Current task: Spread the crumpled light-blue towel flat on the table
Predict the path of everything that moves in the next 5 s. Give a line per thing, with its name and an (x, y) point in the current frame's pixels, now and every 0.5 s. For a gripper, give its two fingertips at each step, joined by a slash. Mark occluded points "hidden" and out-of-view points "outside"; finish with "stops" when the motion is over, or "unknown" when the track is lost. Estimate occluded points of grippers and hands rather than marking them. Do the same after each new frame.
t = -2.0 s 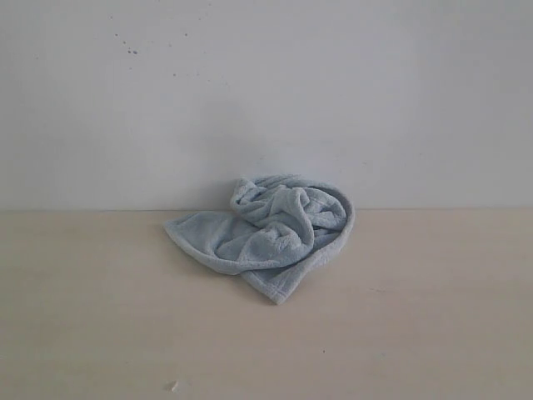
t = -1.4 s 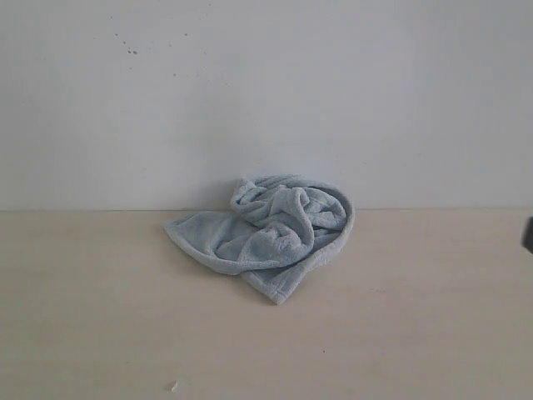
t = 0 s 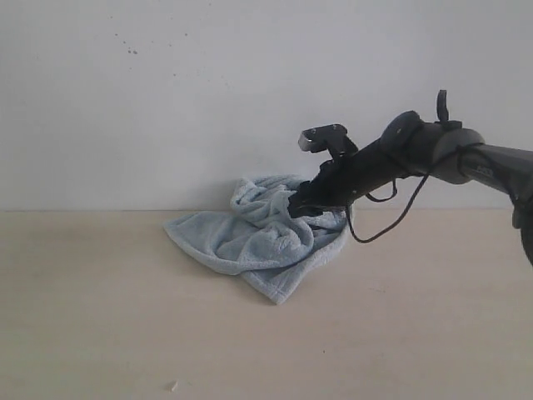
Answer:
light-blue towel: (271, 233) (269, 235) (253, 273) (208, 342) (208, 338) (208, 337) (208, 337) (238, 310) (313, 255) (371, 229) (401, 225)
right gripper: (291, 217)/(289, 200) (279, 236)/(270, 220) (248, 250)/(243, 239) (152, 336)/(145, 320) (244, 338)/(235, 326) (287, 306)/(279, 293) (297, 313)/(288, 298) (310, 258)/(300, 241) (357, 147)/(349, 133) (388, 124)/(380, 109) outside

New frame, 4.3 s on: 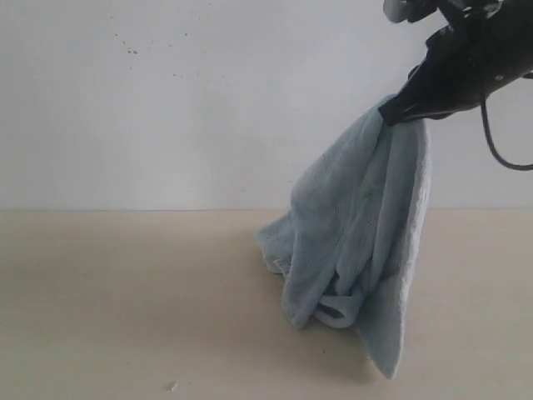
light-blue towel: (360, 231) (389, 227) (418, 223) (415, 254) (390, 310) (371, 354) stops
right gripper: (388, 124)/(380, 109) outside outside outside outside (454, 338)/(432, 304) outside outside outside outside outside

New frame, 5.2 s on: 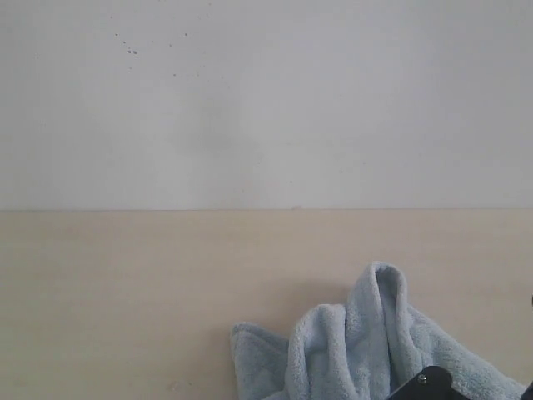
left gripper: outside outside outside outside outside (117, 342)/(112, 377) (170, 367)/(158, 398) outside outside outside outside

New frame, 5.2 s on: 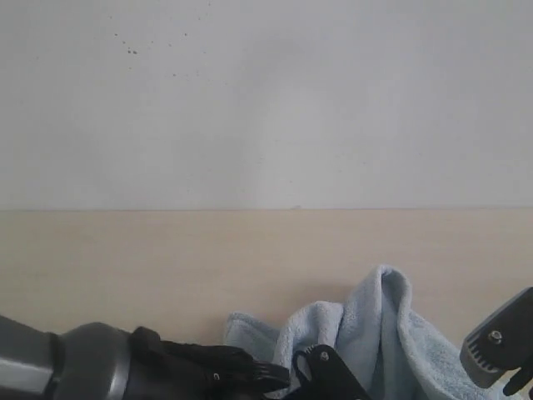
light-blue towel: (367, 352) (346, 347) (225, 347) (279, 333) (188, 355) (96, 376) (5, 398) hidden hidden hidden hidden
left gripper: outside (254, 377)/(233, 398) (12, 202)/(11, 273) outside outside outside outside outside (41, 370)/(36, 393) outside outside

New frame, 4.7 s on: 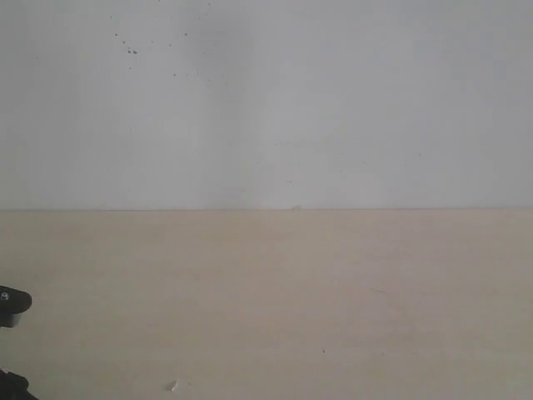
light-blue towel: hidden hidden hidden (21, 385) hidden (37, 395) hidden hidden (54, 367) (46, 377) (27, 385)
left gripper: outside outside outside (17, 316)/(12, 339) (72, 375)/(67, 389) (73, 373)/(67, 390) (73, 379)/(68, 397) (91, 382)/(86, 398) (52, 303)/(48, 323) outside outside

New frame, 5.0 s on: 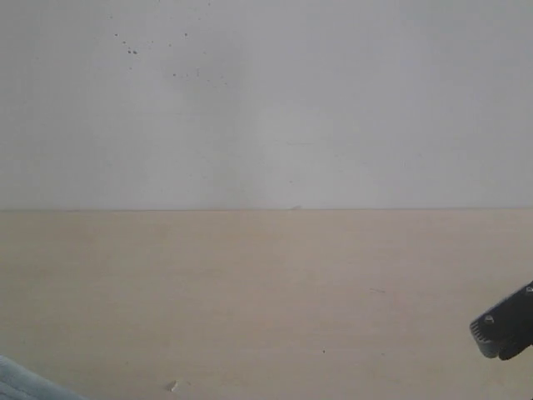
light-blue towel: (27, 385) (28, 384) (27, 384) (20, 387) (13, 390) (202, 397) (266, 398) (266, 398) (268, 370) (270, 334) (271, 304)
right gripper: outside outside outside outside outside (433, 379)/(421, 361) (438, 391)/(427, 373) (440, 398)/(429, 385) outside outside outside

